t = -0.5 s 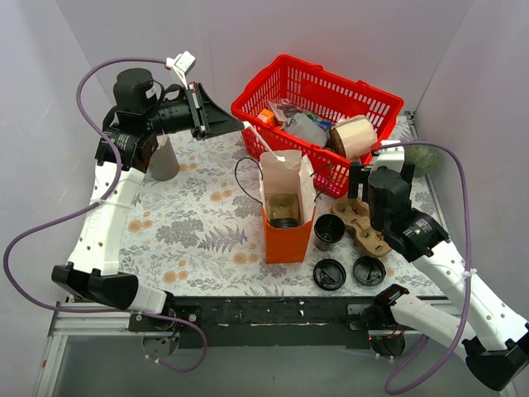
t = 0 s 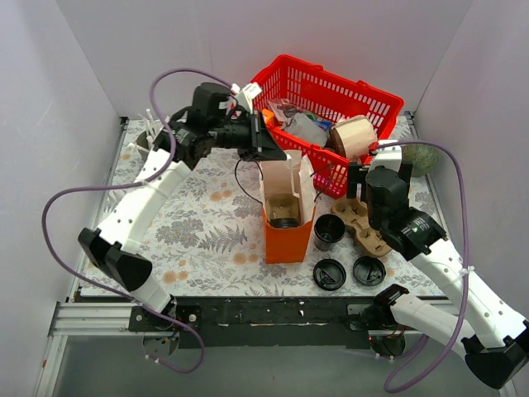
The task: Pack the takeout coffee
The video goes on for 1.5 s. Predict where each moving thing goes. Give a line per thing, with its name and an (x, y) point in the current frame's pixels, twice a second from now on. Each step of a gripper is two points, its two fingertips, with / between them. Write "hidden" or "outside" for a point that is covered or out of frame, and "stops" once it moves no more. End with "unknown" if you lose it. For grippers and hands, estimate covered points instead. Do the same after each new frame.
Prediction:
white wrapped straw: (292, 175) (288, 187) (279, 215) (279, 215)
robot's left gripper: (284, 156)/(285, 156) (282, 153)/(285, 153) (268, 142)/(297, 135) (205, 128)/(238, 113)

